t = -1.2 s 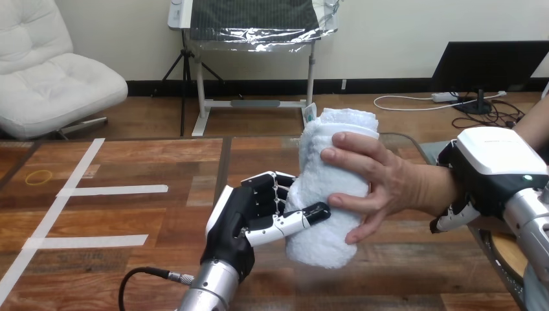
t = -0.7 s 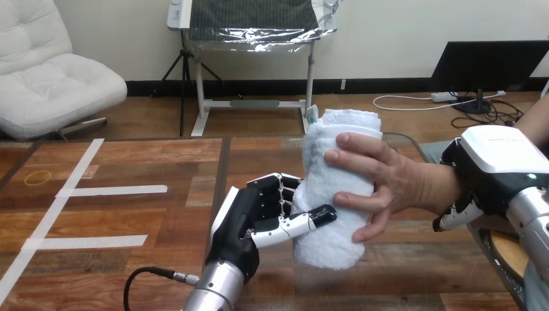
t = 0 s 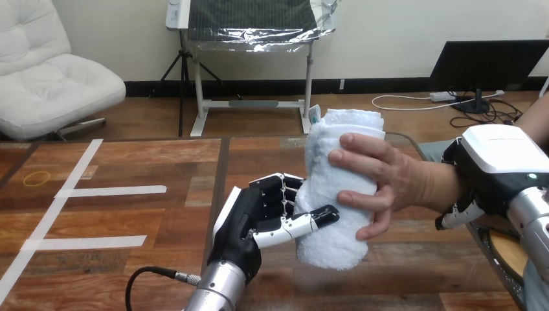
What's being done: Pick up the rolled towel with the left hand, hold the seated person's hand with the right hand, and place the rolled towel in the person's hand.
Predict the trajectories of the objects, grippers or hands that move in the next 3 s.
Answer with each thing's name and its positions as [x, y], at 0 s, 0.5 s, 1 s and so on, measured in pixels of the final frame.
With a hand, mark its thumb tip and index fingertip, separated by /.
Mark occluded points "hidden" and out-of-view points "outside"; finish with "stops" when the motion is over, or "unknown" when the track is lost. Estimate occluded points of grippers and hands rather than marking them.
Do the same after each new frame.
rolled white towel: [341, 189] [346, 189] [359, 175] [359, 164] [360, 155] [356, 152] [353, 148]
left robot hand: [336, 214]/[329, 186] [340, 216]/[333, 185] [345, 216]/[339, 174] [355, 218]/[334, 163] [362, 219]/[327, 153] [353, 211]/[313, 147] [334, 212]/[289, 149]
right robot hand: [437, 223]/[445, 162] [443, 224]/[444, 162] [445, 227]/[436, 156] [444, 232]/[433, 150] [441, 236]/[431, 144] [434, 238]/[428, 142] [418, 231]/[422, 126]
person's hand: [358, 144]/[341, 140] [365, 144]/[348, 140] [377, 134]/[363, 125] [379, 126]/[365, 113] [379, 119]/[365, 104] [372, 117]/[356, 103] [368, 115]/[350, 101]

